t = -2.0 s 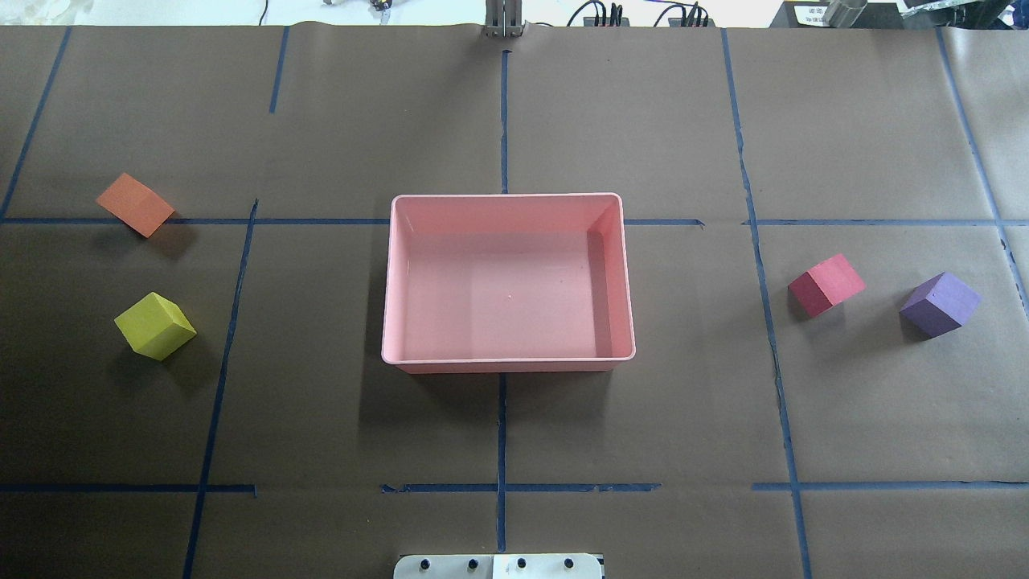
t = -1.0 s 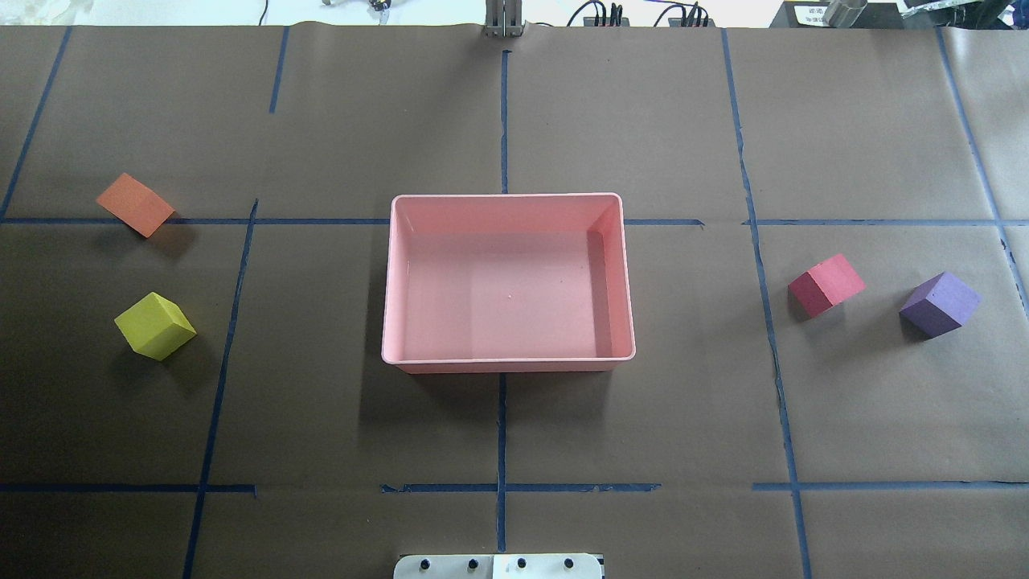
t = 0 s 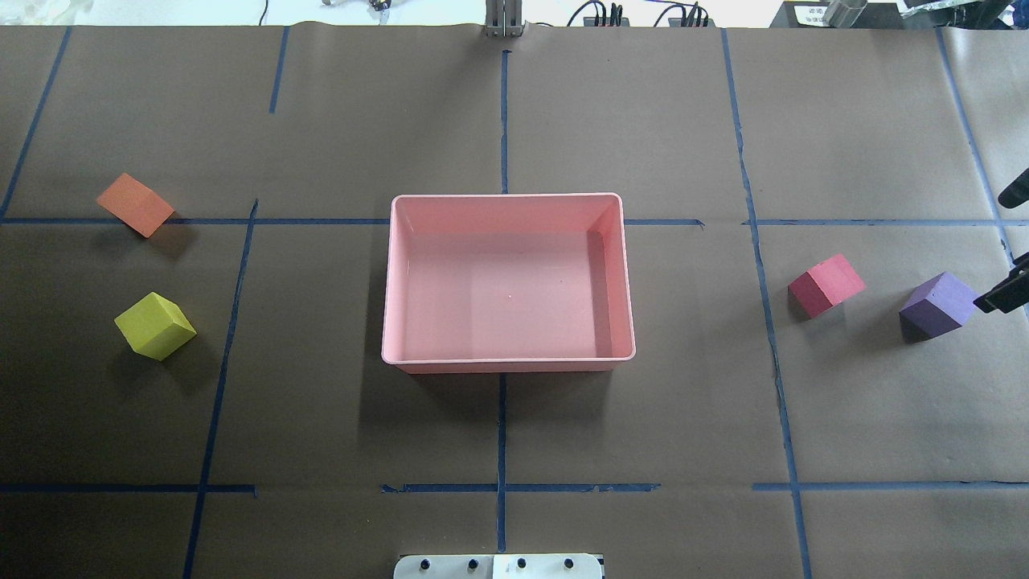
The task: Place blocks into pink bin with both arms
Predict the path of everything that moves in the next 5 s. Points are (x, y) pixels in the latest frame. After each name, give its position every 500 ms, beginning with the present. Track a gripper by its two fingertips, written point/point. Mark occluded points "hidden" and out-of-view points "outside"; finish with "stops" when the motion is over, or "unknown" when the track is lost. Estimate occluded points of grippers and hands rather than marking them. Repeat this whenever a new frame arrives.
purple block: (941, 304) (941, 304) (941, 304) (930, 298) (913, 288) (856, 288) (718, 307) (614, 324) (541, 335) (524, 333) (524, 333)
robot's left gripper: outside outside outside outside outside outside outside (62, 286)/(95, 316) (129, 292)/(159, 331) (146, 288)/(176, 333) (145, 302)/(175, 346)
robot's right gripper: (982, 307)/(1019, 271) (960, 319)/(993, 280) (946, 326)/(976, 287) (932, 326)/(958, 290) (916, 319)/(934, 293) (859, 293)/(881, 267) (703, 306)/(735, 287) (582, 330)/(621, 318) (535, 324)/(598, 313) (529, 324)/(592, 315) (530, 330)/(593, 321)

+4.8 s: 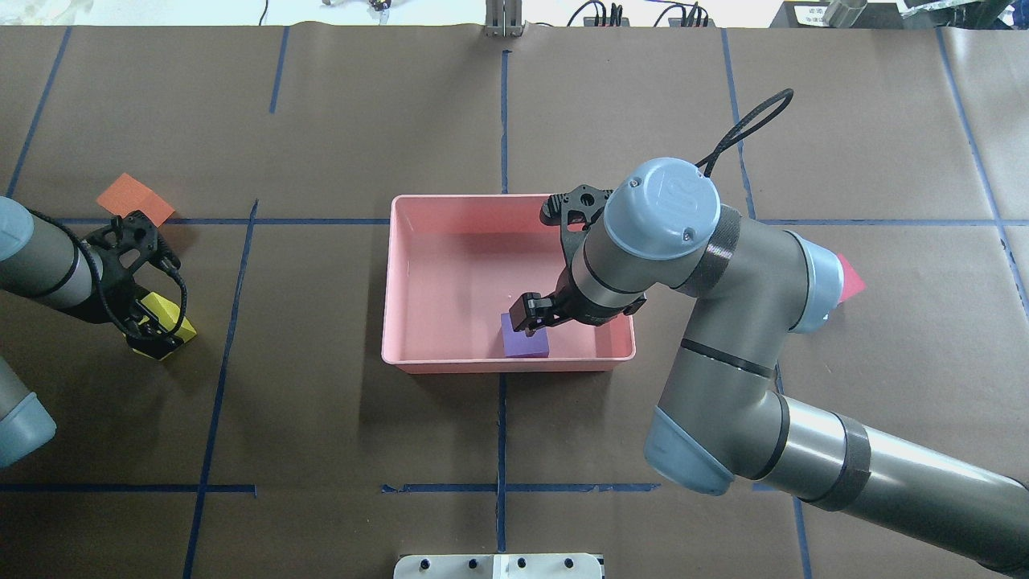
yellow block: (158, 325) (159, 326) (196, 323) (309, 312) (421, 301) (457, 294) (455, 290) stops
red block: (826, 285) hidden hidden hidden (826, 285) (826, 285) (826, 285) (826, 285) (825, 285) (818, 286) (783, 257)
robot's left gripper: (146, 298)/(177, 343) (140, 308)/(171, 350) (160, 315)/(183, 341) (287, 267)/(316, 280) (415, 280)/(453, 287) (416, 289)/(474, 301) (418, 292)/(476, 303) (417, 294)/(474, 306) (417, 294)/(474, 306) (416, 280)/(475, 292) (330, 208)/(387, 227)
robot's right gripper: (530, 328)/(593, 319) (529, 333)/(592, 323) (574, 317)/(638, 314) (719, 279)/(785, 281) (810, 267)/(875, 264) (821, 263)/(883, 256) (807, 270)/(858, 250) (809, 281)/(855, 252) (804, 306)/(847, 276) (802, 310)/(832, 288) (760, 284)/(791, 264)

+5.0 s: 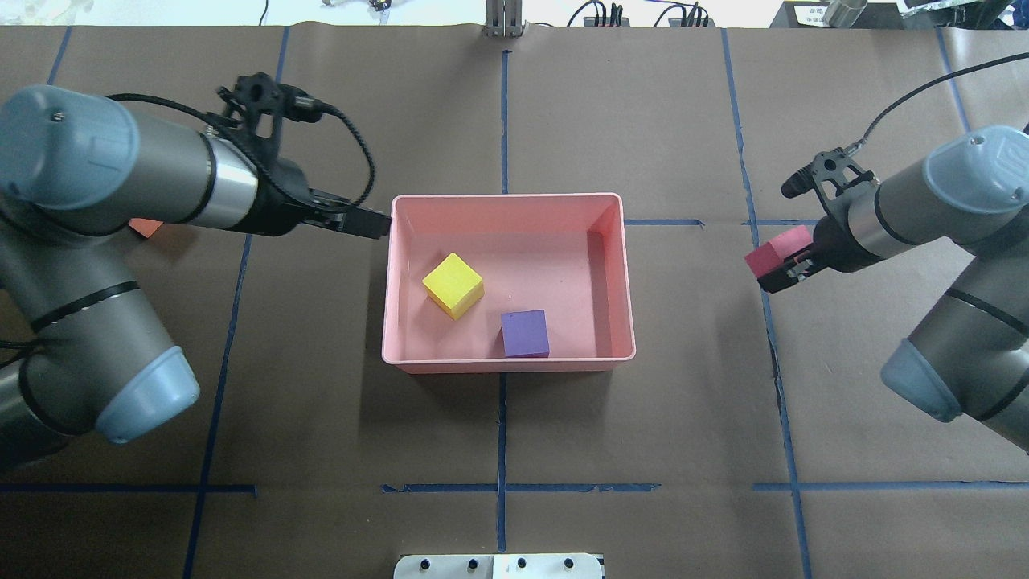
red block: (783, 257) (686, 268) (589, 278) (568, 267) (557, 272) stops
orange block: (135, 204) (135, 204) (135, 204) (135, 204) (135, 204) (135, 204) (139, 204) (151, 204) (164, 195) (275, 197) (369, 216)
robot's left gripper: (330, 208)/(387, 227) (184, 180)/(234, 218) (71, 144)/(129, 182) (31, 162)/(82, 200) (63, 168)/(106, 203) (76, 177)/(119, 205) (112, 198)/(152, 226) (131, 211)/(165, 241) (156, 199)/(179, 219) (244, 165)/(270, 175) (375, 240)/(403, 242)
robot's right gripper: (760, 284)/(791, 264) (622, 266)/(661, 259) (539, 290)/(585, 286) (536, 288)/(596, 283) (584, 291)/(647, 286) (600, 298)/(664, 293) (601, 299)/(664, 294) (601, 298)/(664, 294) (600, 298)/(664, 293) (608, 298)/(672, 294) (620, 300)/(684, 296)

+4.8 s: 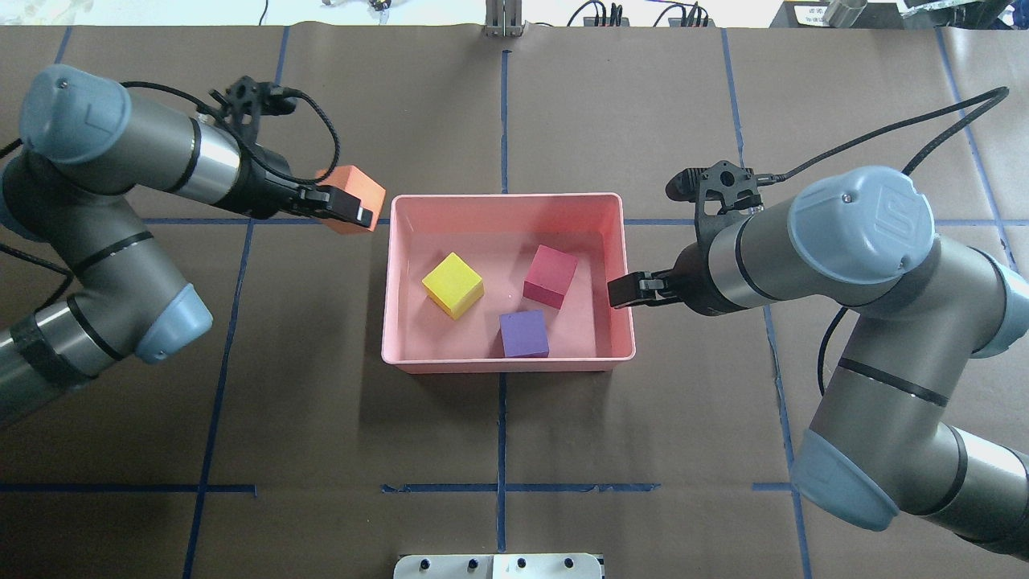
orange block: (349, 199) (410, 250) (462, 309) (478, 330) stops
robot's left gripper: (340, 214)/(368, 218) (415, 277)/(444, 279) (405, 278)/(454, 282) (338, 259)/(385, 264) (154, 219)/(198, 240) outside/(33, 205) outside outside outside outside outside
robot's right gripper: (617, 300)/(682, 296) (623, 300)/(687, 296) (629, 300)/(693, 296) (674, 287)/(738, 285) (802, 259)/(864, 251) (947, 258)/(1006, 240) outside outside outside stops

